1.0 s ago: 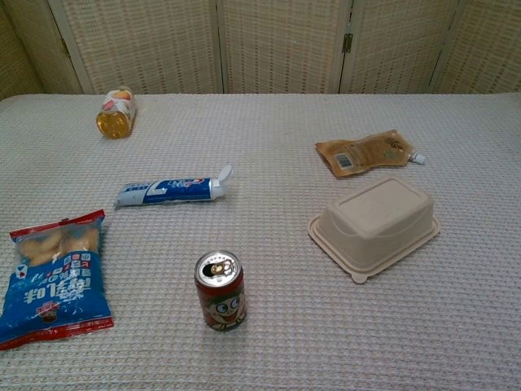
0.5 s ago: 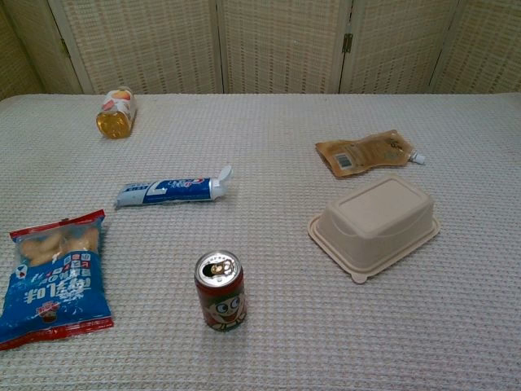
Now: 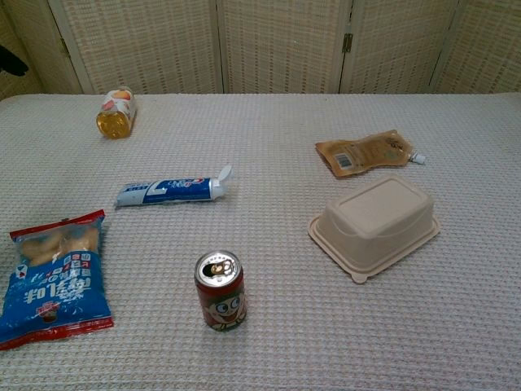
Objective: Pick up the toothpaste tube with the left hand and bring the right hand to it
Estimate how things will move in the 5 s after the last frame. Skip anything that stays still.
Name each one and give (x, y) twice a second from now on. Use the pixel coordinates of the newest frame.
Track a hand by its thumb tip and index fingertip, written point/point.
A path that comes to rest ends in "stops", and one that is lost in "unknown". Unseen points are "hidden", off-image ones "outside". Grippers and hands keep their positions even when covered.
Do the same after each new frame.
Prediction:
blue and white toothpaste tube: (172, 191) (172, 191) (172, 191) (172, 191) (170, 189) (170, 188) (172, 187) (178, 178) (175, 146) (221, 134) (230, 147)
left robot hand: (0, 121)/(24, 74) (107, 147)/(133, 106) (139, 182)/(163, 148) (149, 201)/(169, 173) (147, 196)/(162, 171) (156, 195)/(167, 174) (155, 195)/(164, 176) (162, 185)/(167, 168) (159, 154)/(164, 136) (192, 144)/(203, 120) (199, 157)/(211, 131)
right robot hand: outside outside outside outside outside outside outside outside outside (485, 156)/(405, 42) (409, 178)/(334, 79)

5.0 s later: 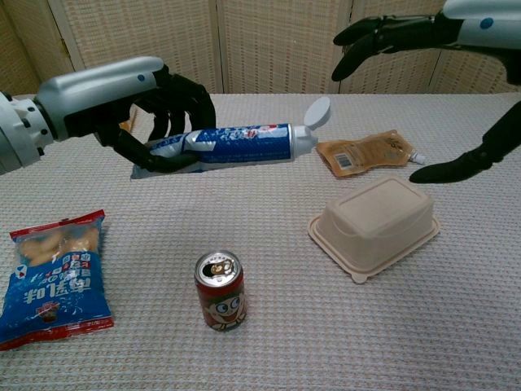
blue and white toothpaste tube: (230, 147) (235, 148) (232, 139) (234, 123) (243, 111) (255, 98) (258, 92) (258, 90) (239, 101) (192, 144) (156, 172)
left robot hand: (199, 157)/(211, 131) (203, 158)/(215, 132) (199, 152)/(210, 123) (198, 139)/(210, 108) (206, 131)/(217, 98) (216, 122)/(226, 87) (221, 116)/(229, 81) (223, 117)/(231, 79) (207, 124)/(216, 89) (171, 154)/(180, 130) (135, 172)/(147, 140)
right robot hand: (409, 178)/(334, 79) (390, 195)/(316, 103) (397, 199)/(329, 112) (389, 175)/(329, 87) (381, 102)/(328, 1) outside outside outside outside outside outside

